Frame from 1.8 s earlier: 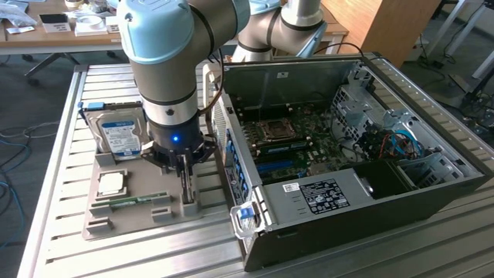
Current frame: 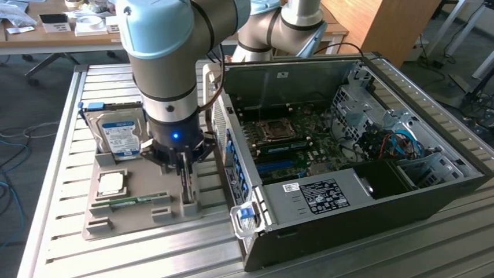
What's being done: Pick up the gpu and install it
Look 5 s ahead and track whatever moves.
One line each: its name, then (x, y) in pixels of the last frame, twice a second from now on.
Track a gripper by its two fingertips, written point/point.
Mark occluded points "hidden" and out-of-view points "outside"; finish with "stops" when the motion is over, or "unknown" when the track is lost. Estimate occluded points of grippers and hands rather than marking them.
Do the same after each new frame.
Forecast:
graphics card: (186, 177) (185, 173) (185, 170) (184, 167) (183, 163) (183, 158) (182, 153) (182, 148) (181, 144) (181, 140) (181, 135)
gripper: (190, 169)/(181, 170) (190, 166)/(181, 167) (189, 163)/(180, 164) (189, 159)/(180, 160) (188, 154)/(179, 155) (188, 149)/(178, 150) (187, 144)/(178, 145) (186, 137)/(177, 139) (186, 132)/(176, 134) (185, 128)/(175, 129) (185, 127)/(175, 128)

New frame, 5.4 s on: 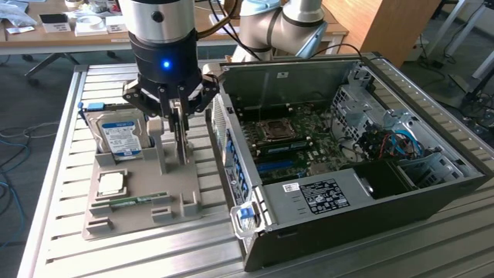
graphics card: (181, 135) (181, 134) (180, 132) (180, 129) (180, 128) (179, 126) (179, 125) (179, 123) (178, 119) (178, 115) (178, 111)
gripper: (185, 127)/(175, 128) (185, 126)/(175, 127) (185, 124)/(175, 125) (185, 121)/(174, 122) (184, 117)/(174, 119) (184, 117)/(174, 118) (184, 117)/(173, 118) (184, 115)/(173, 116) (184, 112)/(173, 113) (183, 108)/(172, 109) (183, 105)/(172, 106)

